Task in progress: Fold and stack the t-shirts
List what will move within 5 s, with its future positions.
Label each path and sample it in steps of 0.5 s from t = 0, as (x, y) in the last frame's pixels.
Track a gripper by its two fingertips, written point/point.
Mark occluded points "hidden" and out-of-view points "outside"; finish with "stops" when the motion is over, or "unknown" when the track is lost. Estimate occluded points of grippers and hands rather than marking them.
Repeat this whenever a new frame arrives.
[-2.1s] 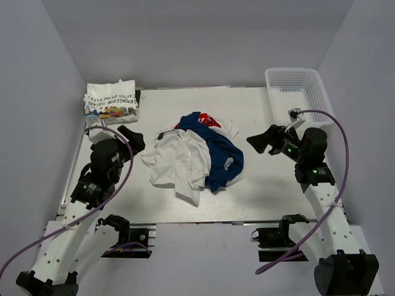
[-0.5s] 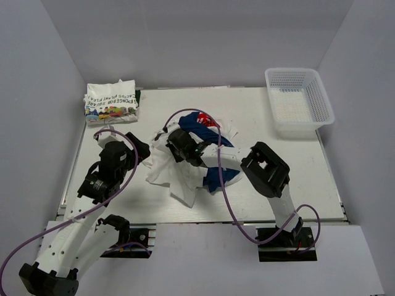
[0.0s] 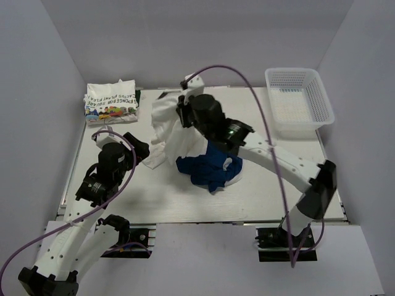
plain white t-shirt: (178, 128) (247, 81) (292, 90) (298, 103) (299, 103) (299, 103) (299, 103) (299, 103) (299, 103) (299, 103) hidden
dark blue t-shirt: (207, 153) (207, 153) (207, 153) (207, 153) (207, 153) (207, 153) (207, 153) (211, 144) (229, 115) (280, 65) (291, 97)
robot's left gripper: (130, 155)/(147, 144) (132, 158)/(149, 147) (139, 161)/(156, 152) (145, 162)/(161, 154) (148, 161)/(163, 153) (145, 166)/(161, 157) (143, 165)/(159, 155) (142, 165)/(158, 155) (142, 165)/(159, 156) (142, 166)/(159, 156) (145, 163)/(162, 153)
robot's right gripper: (178, 110)/(180, 109) (251, 59)/(253, 59) (301, 66)/(303, 67) (289, 86)/(308, 91) (253, 134)/(271, 140) (207, 140)/(226, 137) (205, 146)/(215, 139) (211, 128)/(211, 128) (237, 81)/(237, 81) (311, 13)/(311, 13) (298, 70)/(313, 73)

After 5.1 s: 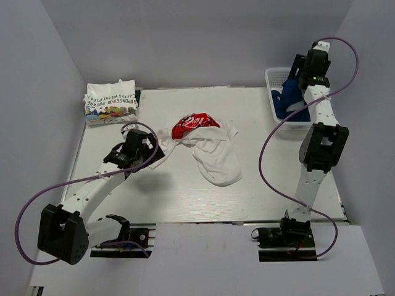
white t-shirt with red Coca-Cola print: (199, 146) (199, 146) (199, 146) (193, 145) (187, 146) (192, 147) (196, 147) (201, 147) (207, 161) (211, 170) (212, 171)
robot's left gripper: (145, 163)/(163, 154) (141, 169)/(158, 159) (140, 166)/(153, 159) (152, 155)/(152, 155) (124, 110)/(124, 110) (79, 105)/(79, 105) (91, 107)/(91, 107) (77, 107)/(77, 107) (140, 149)/(140, 149) (132, 150)/(148, 138) (146, 173)/(162, 163)
robot's right gripper: (295, 73)/(313, 77) (238, 102)/(256, 99) (203, 164)/(219, 155) (209, 163)/(209, 163) (254, 121)/(254, 121) (319, 112)/(319, 112) (306, 116)/(306, 116) (317, 115)/(317, 115) (273, 130)/(273, 130) (244, 134)/(264, 132) (220, 193)/(235, 184)

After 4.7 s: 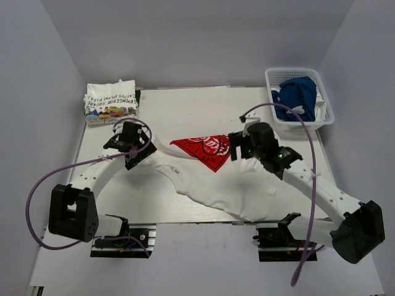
white t-shirt with red Coca-Cola print: (212, 171) (212, 171) (212, 171) (212, 172) (212, 164) (196, 145) (175, 138) (167, 166) (183, 171) (192, 169) (200, 167)
robot's left gripper: (136, 163)/(153, 152) (150, 171)/(160, 165) (156, 166)/(156, 166) (157, 157)/(157, 157) (154, 152)/(154, 152) (141, 102)/(141, 102) (93, 61)/(93, 61) (30, 86)/(30, 86) (150, 65)/(150, 65) (165, 100)/(181, 95) (171, 102)/(188, 100)
robot's right gripper: (229, 150)/(248, 145) (219, 199)/(235, 189) (219, 212)/(233, 199) (218, 203)/(223, 199) (221, 187)/(221, 187) (235, 122)/(235, 122) (248, 105)/(248, 105) (286, 130)/(286, 130) (236, 100)/(236, 100) (228, 108)/(246, 103) (226, 143)/(244, 142)

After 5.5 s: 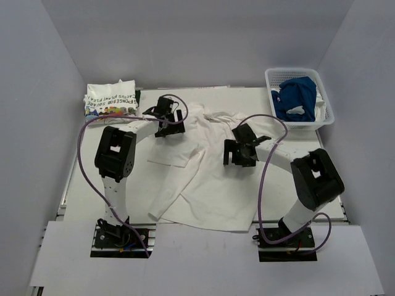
white t-shirt with red Coca-Cola print: (208, 165) (202, 154) (200, 152) (199, 152) (198, 144) (198, 141) (198, 141) (198, 141) (198, 142) (200, 146) (201, 149)
robot's left gripper: (164, 136)/(182, 132) (153, 181)/(171, 174) (161, 162)/(180, 156) (163, 144)/(181, 141) (161, 139)/(178, 134) (161, 139)/(179, 135) (161, 139)/(178, 134) (161, 138)/(179, 134) (175, 134)/(192, 132) (191, 130)/(207, 128) (191, 129)/(206, 126)
robot's right gripper: (225, 164)/(243, 165) (212, 117)/(228, 118) (224, 121)/(242, 120) (238, 147)/(255, 148) (235, 122)/(252, 124) (210, 134)/(226, 129) (212, 154)/(227, 148) (229, 182)/(247, 179) (222, 141)/(240, 139) (226, 157)/(243, 156) (238, 189)/(256, 191)

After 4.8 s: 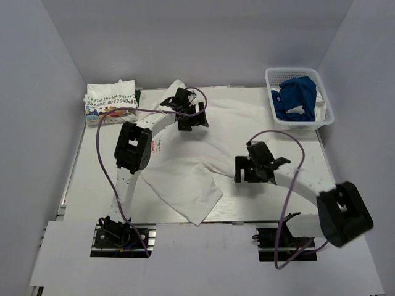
white t-shirt with red Coca-Cola print: (201, 149) (201, 149) (201, 149) (201, 147) (195, 146) (193, 147) (194, 148) (194, 148) (194, 147) (197, 140) (200, 136)
robot's left gripper: (191, 129)/(207, 126) (190, 129)/(206, 126) (181, 157)/(199, 156) (182, 199)/(200, 201) (175, 216)/(194, 214) (168, 201)/(189, 202) (174, 152)/(194, 151) (160, 146)/(178, 143) (158, 140)/(175, 138) (160, 114)/(176, 111) (160, 113)/(176, 111)
robot's right gripper: (235, 179)/(253, 179) (241, 180)/(259, 182) (246, 158)/(265, 164) (239, 148)/(256, 152) (234, 125)/(249, 129) (233, 124)/(249, 126) (261, 135)/(279, 141) (263, 141)/(274, 144) (271, 139)/(272, 140) (272, 157)/(272, 157) (276, 159)/(276, 159)

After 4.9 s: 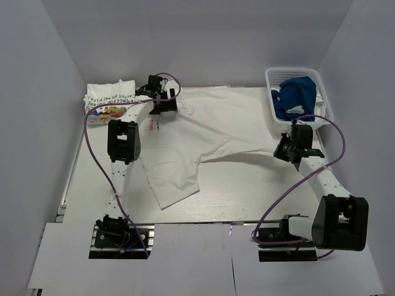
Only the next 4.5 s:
white t-shirt with red Coca-Cola print: (200, 136) (201, 138) (201, 138) (201, 138) (201, 137) (200, 125) (197, 128) (202, 148) (216, 172) (226, 179)
robot's left gripper: (160, 113)/(176, 111) (157, 124)/(173, 120) (152, 173)/(169, 164) (154, 215)/(171, 205) (169, 210)/(169, 210) (159, 138)/(159, 138) (101, 90)/(101, 90) (12, 82)/(12, 82) (87, 25)/(87, 25) (140, 106)/(153, 103)
robot's right gripper: (276, 153)/(276, 153) (272, 161)/(282, 165) (270, 163)/(281, 169) (269, 169)/(280, 175) (274, 168)/(274, 168) (284, 144)/(284, 144) (312, 108)/(312, 108) (389, 111)/(389, 111) (327, 89)/(327, 89) (270, 132)/(278, 133)

